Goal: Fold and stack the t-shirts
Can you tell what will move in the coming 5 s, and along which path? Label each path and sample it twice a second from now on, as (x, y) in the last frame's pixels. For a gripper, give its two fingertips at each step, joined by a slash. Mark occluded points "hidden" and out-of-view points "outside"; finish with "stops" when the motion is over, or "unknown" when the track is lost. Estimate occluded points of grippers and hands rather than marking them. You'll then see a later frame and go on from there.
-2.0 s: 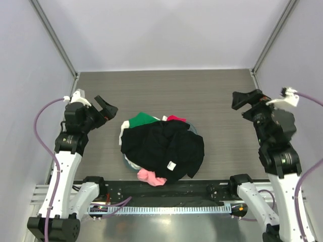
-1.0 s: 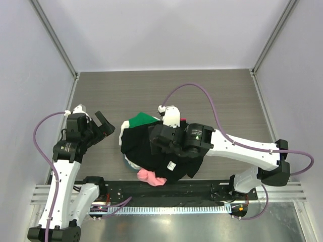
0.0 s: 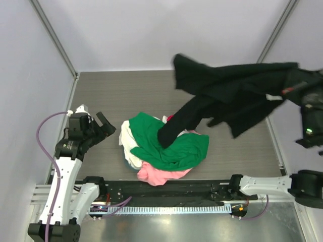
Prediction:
black t-shirt: (228, 95) (229, 126) (226, 142) (222, 148) (219, 142) (172, 94) (187, 130) (191, 140) (191, 140) (191, 140) (188, 140)
blue basket of colourful shirts: (160, 146) (163, 144) (144, 123) (102, 87) (98, 86) stops
robot's left gripper: (101, 137)/(115, 128) (126, 140)/(131, 138) (105, 123)/(106, 122) (82, 108)/(82, 106) (81, 116)/(84, 101) (75, 112)/(79, 95) (92, 129)/(99, 116) (122, 151)/(134, 144) (136, 129)/(147, 124) (145, 115)/(148, 114) (140, 104)/(140, 104)
robot's right gripper: (283, 68)/(283, 68) (227, 106)/(228, 106) (226, 116)/(226, 116) (214, 129)/(215, 129) (195, 111)/(196, 111) (200, 72)/(201, 72) (213, 113)/(234, 119) (195, 138)/(213, 141) (203, 131)/(219, 135) (209, 131)/(225, 136) (215, 130)/(230, 137)

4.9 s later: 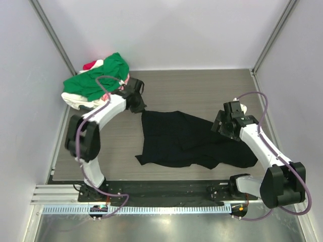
black t-shirt: (190, 141) (173, 139) (164, 138) (162, 140) (161, 140) (163, 138) (156, 130) (181, 122) (170, 128) (175, 127) (180, 131)
robot's left gripper: (143, 111)/(143, 111) (123, 111)/(123, 111) (117, 116)/(117, 116) (112, 120)/(112, 120) (111, 121)/(111, 121) (110, 117)/(110, 117) (95, 92)/(95, 92) (53, 84)/(53, 84) (75, 56)/(75, 56) (103, 101)/(112, 96) (120, 124)/(131, 120)
robot's right gripper: (214, 131)/(230, 137) (211, 133)/(222, 138) (170, 140)/(181, 140) (151, 144)/(161, 143) (160, 143)/(161, 143) (182, 117)/(182, 117) (223, 95)/(224, 95) (295, 92)/(295, 92) (260, 56)/(260, 55) (207, 72)/(223, 71) (211, 87)/(228, 92)

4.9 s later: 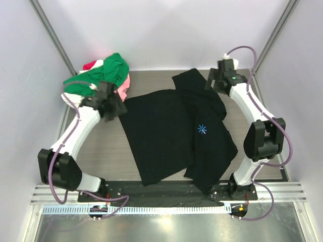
black t-shirt: (180, 131) (180, 131) (183, 126) (182, 124) (182, 124) (182, 124) (182, 124) (183, 120) (179, 112) stops
robot's left gripper: (115, 118)/(125, 113) (142, 148)/(150, 145) (133, 143)/(140, 139) (123, 135)/(131, 130) (114, 147)/(123, 141) (118, 171)/(125, 166) (120, 165)/(120, 165) (117, 142)/(117, 142) (108, 137)/(108, 137) stops
robot's right gripper: (210, 88)/(227, 92) (207, 98)/(220, 104) (216, 87)/(227, 94) (210, 79)/(222, 86) (216, 94)/(233, 103) (216, 138)/(231, 149) (212, 142)/(227, 152) (202, 146)/(216, 153) (197, 112)/(212, 116) (216, 134)/(230, 141) (214, 140)/(224, 145)

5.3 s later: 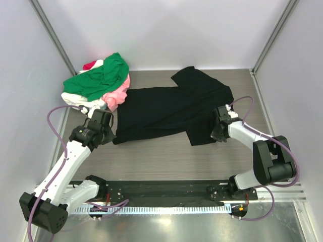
black t-shirt: (178, 109) (180, 112) (180, 121) (179, 122) (178, 118) (179, 115) (179, 115) (179, 115) (178, 114) (180, 110) (177, 124)
robot's left gripper: (110, 137)/(110, 137) (112, 140)/(112, 140) (109, 155)/(109, 155) (111, 151)/(111, 151) (110, 131)/(110, 131) (109, 125)/(111, 124) (105, 139)/(114, 132) (114, 150)/(120, 142) (120, 137)/(120, 137) (117, 138)/(117, 138) (115, 161)/(121, 149)
robot's right gripper: (216, 139)/(216, 140) (225, 132)/(225, 132) (234, 153)/(234, 153) (233, 140)/(233, 140) (227, 113)/(227, 113) (220, 99)/(225, 102) (228, 117)/(239, 126) (230, 135)/(237, 144) (236, 132)/(237, 133) (245, 132)/(247, 135) (244, 136)/(250, 151)

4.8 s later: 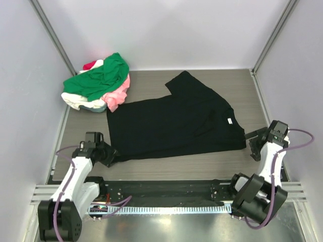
black t-shirt: (177, 124) (177, 124) (177, 124) (191, 127) (196, 131) stops
robot's left gripper: (117, 161)/(120, 154) (111, 144)/(118, 134) (123, 147)/(132, 140) (135, 143)/(144, 138) (123, 123)/(138, 118) (97, 127)/(115, 125) (99, 127)/(115, 127) (100, 127)/(115, 127) (110, 119)/(126, 118) (118, 108)/(129, 105) (110, 117)/(123, 114)
robot's right gripper: (245, 140)/(251, 154) (221, 117)/(230, 128) (213, 125)/(222, 135) (229, 134)/(235, 147) (229, 113)/(238, 126) (212, 80)/(224, 86) (204, 77)/(216, 81) (206, 79)/(207, 79) (210, 81)/(210, 81) (210, 78)/(219, 82) (203, 72)/(215, 75)

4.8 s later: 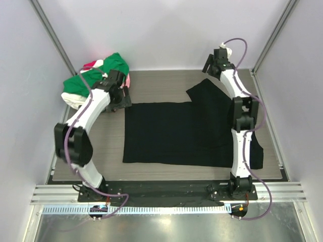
black t-shirt: (196, 131) (196, 131) (196, 131) (196, 131) (195, 132) (194, 133) (194, 133) (194, 133) (194, 133) (193, 135) (192, 140)
robot's left gripper: (115, 111)/(128, 108) (110, 117)/(123, 114) (110, 117)/(123, 114) (110, 117)/(122, 114) (122, 108)/(132, 105) (123, 102)/(133, 98) (126, 104)/(131, 101) (128, 105)/(128, 105) (128, 108)/(128, 108) (129, 108)/(129, 108) (124, 119)/(124, 119)
robot's right gripper: (205, 71)/(216, 75) (198, 78)/(209, 80) (205, 79)/(209, 80) (210, 81)/(210, 81) (201, 93)/(201, 93) (193, 94)/(193, 94) (195, 92)/(195, 92) (194, 94)/(194, 94) (194, 91)/(194, 91) (211, 97)/(211, 97) (226, 123)/(226, 123)

